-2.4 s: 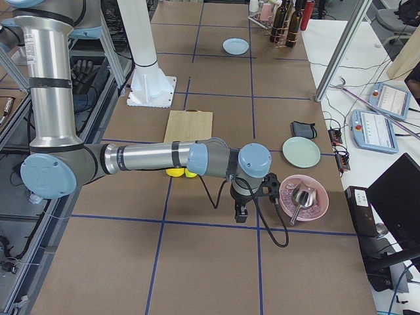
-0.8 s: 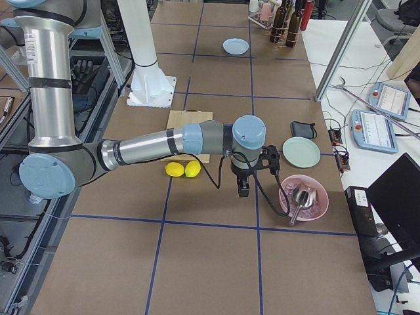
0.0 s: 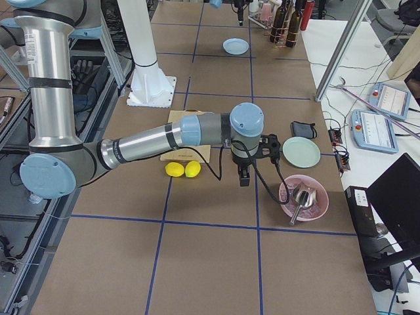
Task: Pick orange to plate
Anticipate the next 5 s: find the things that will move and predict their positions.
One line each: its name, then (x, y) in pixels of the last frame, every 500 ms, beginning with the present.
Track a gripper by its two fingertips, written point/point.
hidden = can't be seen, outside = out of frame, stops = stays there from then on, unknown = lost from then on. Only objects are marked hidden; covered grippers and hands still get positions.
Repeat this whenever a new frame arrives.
light blue plate: (236, 46) (236, 46) (236, 46) (236, 46) (236, 46) (236, 47) (240, 49) (245, 49) (249, 49) (246, 64) (239, 81)
robot's left gripper: (242, 21)/(241, 26) (239, 31)/(239, 35) (239, 35)/(238, 39) (239, 38)/(239, 42) (239, 39)/(239, 43) (239, 41)/(239, 43) (239, 42)/(239, 42) (237, 39)/(237, 39) (247, 38)/(247, 38) (244, 56)/(244, 56) (235, 77)/(235, 77)
robot's right gripper: (241, 159)/(243, 181) (241, 157)/(243, 180) (241, 157)/(243, 180) (241, 157)/(244, 180) (242, 156)/(244, 179) (242, 154)/(244, 177) (243, 152)/(245, 175) (243, 151)/(245, 174) (244, 146)/(245, 168) (245, 136)/(244, 156) (244, 133)/(243, 152)

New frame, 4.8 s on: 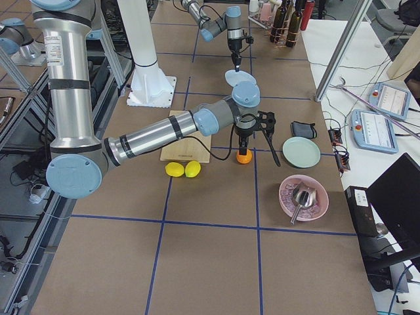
light blue plate: (240, 79) (238, 84) (236, 90) stops
orange fruit: (244, 156) (244, 156) (244, 156) (244, 156) (244, 156) (244, 156) (244, 156) (244, 156) (248, 148) (251, 140) (254, 130)
robot's left gripper: (237, 70)/(237, 70) (234, 79)/(234, 79) (234, 79)/(235, 80) (238, 64)/(240, 68) (242, 53)/(243, 58) (244, 50)/(245, 54) (245, 49)/(247, 53) (245, 49)/(247, 53) (245, 49)/(247, 52) (247, 47)/(249, 50) (252, 37)/(252, 42)
robot's right gripper: (244, 133)/(243, 153) (244, 132)/(243, 151) (244, 132)/(243, 151) (240, 136)/(240, 154) (243, 140)/(244, 157) (245, 139)/(248, 154) (243, 144)/(247, 158) (243, 148)/(247, 162) (243, 149)/(247, 163) (248, 143)/(251, 154) (255, 124)/(257, 135)

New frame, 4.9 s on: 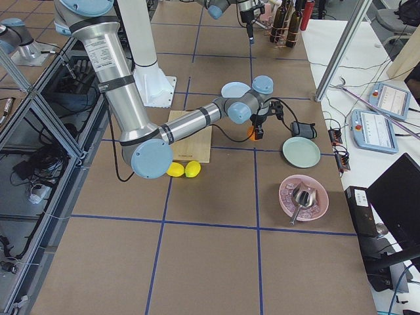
orange fruit: (255, 133) (250, 118) (246, 103) (241, 88) stops
robot's left gripper: (252, 39)/(252, 44) (255, 25)/(253, 31) (256, 19)/(254, 25) (257, 18)/(254, 24) (256, 17)/(254, 23) (253, 16)/(250, 22) (253, 1)/(249, 8) outside outside outside outside
robot's right gripper: (254, 128)/(257, 139) (252, 101)/(251, 112) (246, 85)/(243, 95) (242, 83)/(239, 92) (242, 83)/(239, 94) (245, 91)/(244, 102) (248, 114)/(251, 126) (249, 142)/(254, 159) (241, 172)/(245, 193) (241, 189)/(244, 212) (239, 195)/(241, 219)

